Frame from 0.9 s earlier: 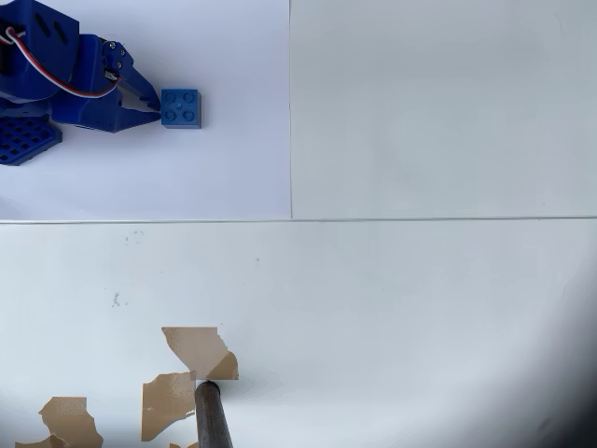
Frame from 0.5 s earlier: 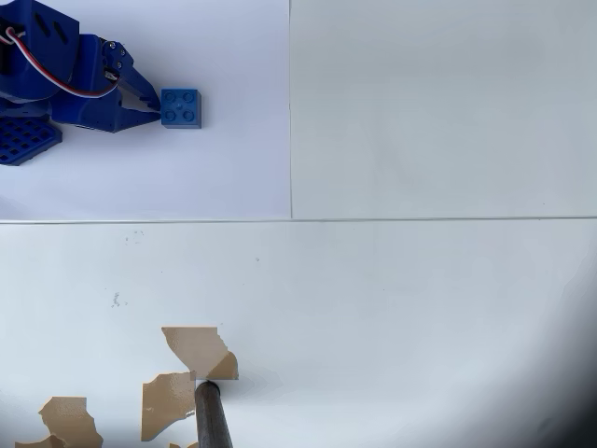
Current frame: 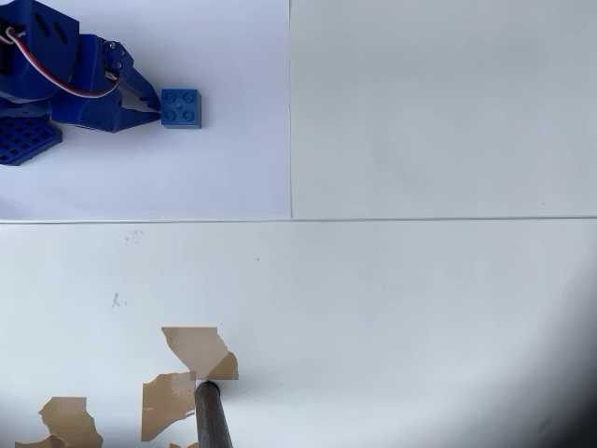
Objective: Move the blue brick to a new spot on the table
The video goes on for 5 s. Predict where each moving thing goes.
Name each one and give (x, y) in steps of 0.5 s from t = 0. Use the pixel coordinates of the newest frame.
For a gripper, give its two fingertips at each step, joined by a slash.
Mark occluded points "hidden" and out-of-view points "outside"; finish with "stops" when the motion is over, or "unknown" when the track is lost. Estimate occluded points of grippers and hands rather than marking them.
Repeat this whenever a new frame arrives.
blue brick: (181, 108) (181, 108) (181, 108) (181, 108) (181, 108) (181, 108) (181, 108) (184, 114) (193, 161) (162, 256) (114, 292)
gripper: (162, 114)/(162, 114) (162, 114)/(162, 114) (162, 116)/(162, 116) (160, 123)/(160, 122) (151, 102)/(154, 90) (180, 138)/(188, 84) (184, 126)/(193, 70) (188, 134)/(193, 111) (202, 174)/(217, 153) (139, 281)/(163, 273) (66, 313)/(89, 309)

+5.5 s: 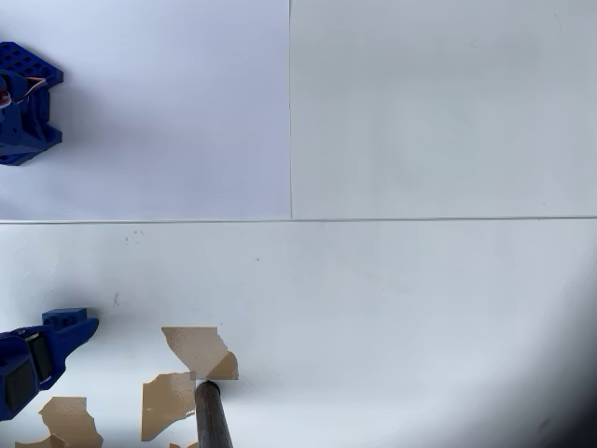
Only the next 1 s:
gripper: (53, 328)/(88, 324) (71, 310)/(115, 295) (163, 174)/(170, 165)

